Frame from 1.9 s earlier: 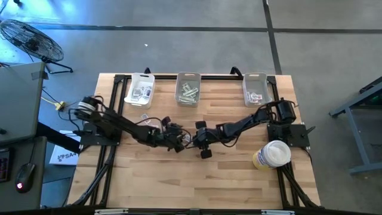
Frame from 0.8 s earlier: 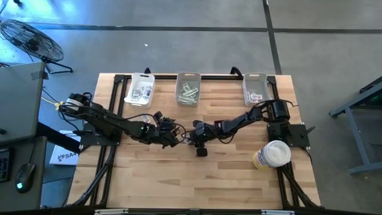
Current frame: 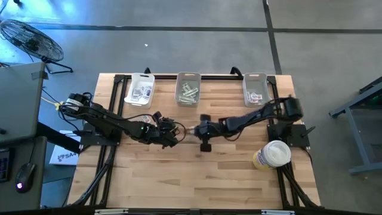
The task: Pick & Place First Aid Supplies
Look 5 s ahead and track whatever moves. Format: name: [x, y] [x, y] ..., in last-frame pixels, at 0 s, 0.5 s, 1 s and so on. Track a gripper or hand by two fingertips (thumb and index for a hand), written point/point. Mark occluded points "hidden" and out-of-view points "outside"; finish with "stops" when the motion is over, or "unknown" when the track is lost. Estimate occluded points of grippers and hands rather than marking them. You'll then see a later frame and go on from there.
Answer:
small white first aid packet: [192, 130] hidden hidden hidden hidden [254, 97] stops
small white first aid packet: hidden hidden hidden hidden hidden [153, 128] [155, 128] [166, 135] [174, 137] stops
robot's left gripper: [174, 120]/[178, 127] [173, 122]/[177, 128] [174, 122]/[177, 128] [173, 123]/[177, 129] [157, 126]/[160, 132] [146, 123]/[151, 128] [145, 125]/[150, 130] [159, 131]/[163, 137] [169, 131]/[173, 137] stops
robot's right gripper: [194, 136]/[194, 136] [228, 111]/[228, 111] [251, 97]/[251, 97] [253, 96]/[254, 96] [244, 92]/[247, 90] [219, 103]/[222, 100] [219, 105]/[221, 102] [217, 107]/[220, 104] [199, 141]/[199, 137] [181, 148]/[180, 141] [181, 142]/[180, 137]

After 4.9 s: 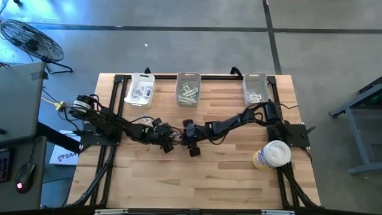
small white first aid packet: [175, 137] [176, 136] [177, 135] [180, 133] [180, 132] [179, 132] [181, 131] [184, 128] hidden hidden hidden
robot's left gripper: [171, 131]/[174, 137] [172, 131]/[174, 137] [171, 129]/[173, 136] [170, 128]/[172, 134] [170, 126]/[172, 132] stops
robot's right gripper: [181, 143]/[179, 137] [182, 140]/[182, 136] [183, 137]/[183, 135] [186, 134]/[186, 134] [184, 135]/[184, 134] [180, 137]/[179, 133] [181, 136]/[181, 133] [181, 132]/[181, 132] [189, 121]/[189, 121] [216, 100]/[216, 100] [248, 82]/[248, 82]

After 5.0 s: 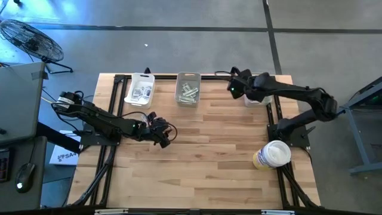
small white first aid packet: [146, 119] [146, 119] [146, 119] hidden hidden hidden [177, 136] stops
robot's left gripper: [169, 123]/[172, 130] [169, 123]/[172, 129] [169, 123]/[172, 129] [158, 124]/[162, 130] [145, 118]/[151, 120] [152, 121]/[158, 124] [168, 130]/[173, 135] [179, 143]/[180, 150] [169, 134]/[172, 140] stops
robot's right gripper: [248, 82]/[248, 82] [254, 89]/[254, 89] [250, 91]/[253, 90] [234, 87]/[237, 85] [222, 97]/[225, 95] [222, 97]/[225, 95] [220, 98]/[223, 96] [196, 130]/[196, 126] [181, 145]/[182, 142] [178, 141]/[180, 138] [181, 140]/[182, 140]

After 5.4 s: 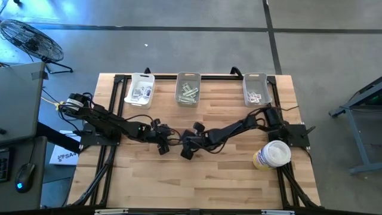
robot's left gripper: [169, 132]/[172, 139] [169, 133]/[172, 139] [170, 132]/[172, 138] [171, 132]/[173, 138] [172, 132]/[174, 139] [177, 134]/[178, 141] [178, 134]/[180, 141] [178, 133]/[179, 140] [175, 131]/[176, 138] [175, 131]/[176, 138] [168, 130]/[168, 138]
robot's right gripper: [184, 139]/[184, 139] [217, 114]/[217, 114] [243, 99]/[243, 99] [258, 93]/[258, 93] [256, 93]/[257, 93] [251, 94]/[254, 93] [233, 112]/[233, 112] [235, 128]/[235, 127] [240, 127]/[240, 127] stops

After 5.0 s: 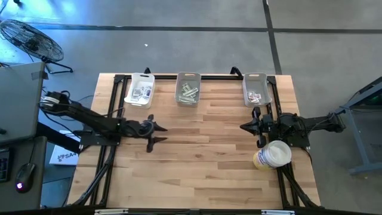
robot's left gripper: [168, 130]/[168, 138] [164, 120]/[164, 127] [160, 115]/[160, 123] [151, 115]/[151, 123] [151, 115]/[151, 122] [151, 122]/[150, 130] stops

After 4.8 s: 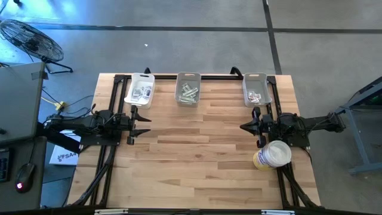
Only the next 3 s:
human hand: outside [13, 205]/[7, 201] [22, 196]/[16, 188] [31, 188]/[24, 175] stops

